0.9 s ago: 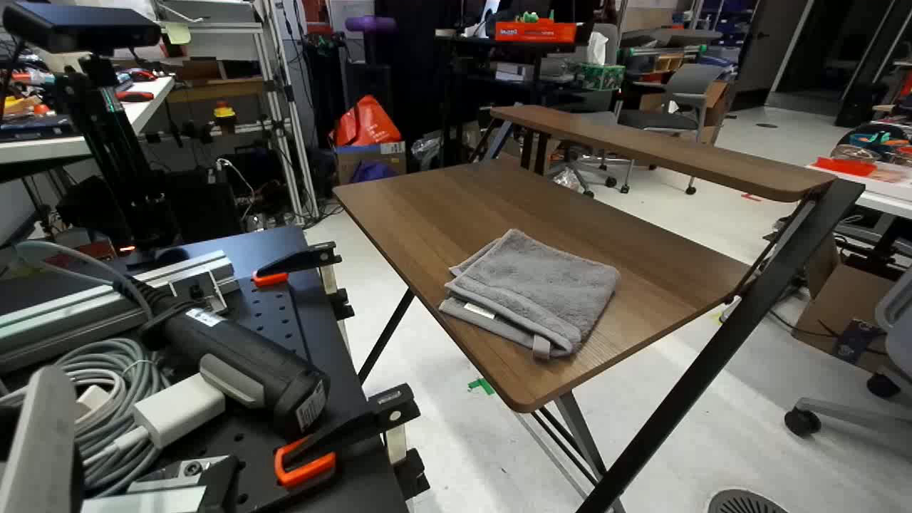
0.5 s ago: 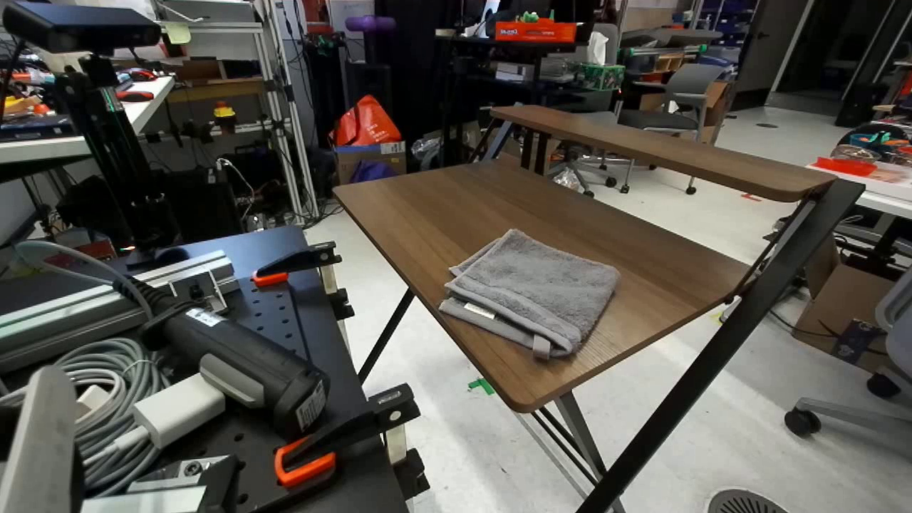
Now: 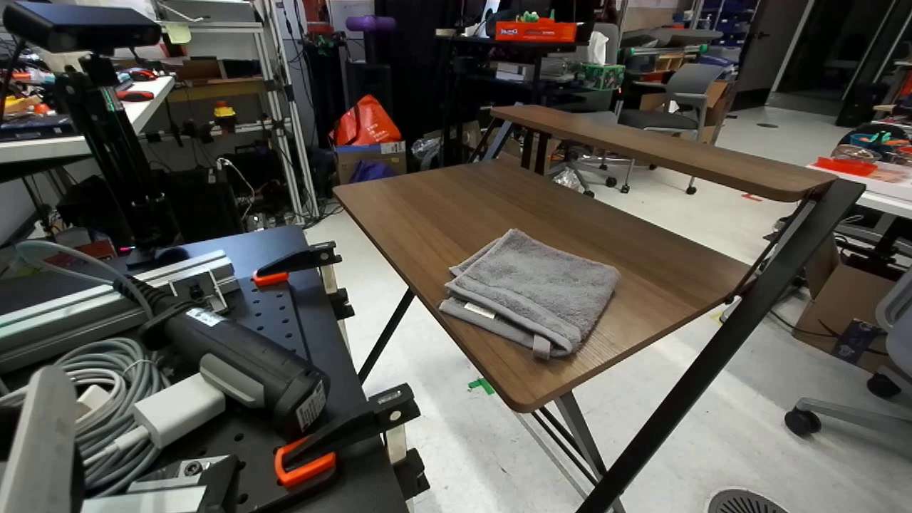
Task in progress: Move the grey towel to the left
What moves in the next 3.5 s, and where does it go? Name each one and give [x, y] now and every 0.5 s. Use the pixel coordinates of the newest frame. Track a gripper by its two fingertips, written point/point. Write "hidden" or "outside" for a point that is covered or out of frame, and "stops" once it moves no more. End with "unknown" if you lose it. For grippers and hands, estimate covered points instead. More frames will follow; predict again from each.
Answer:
grey towel: [532, 292] [532, 292] [532, 292] [532, 292] [532, 293] [526, 279] [513, 247] [500, 216]
gripper: outside [512, 62]/[494, 62] [525, 166]/[514, 146] [533, 253]/[528, 217] [516, 310]/[517, 265] [510, 336]/[509, 292] [513, 284]/[503, 251] [503, 246]/[490, 221]

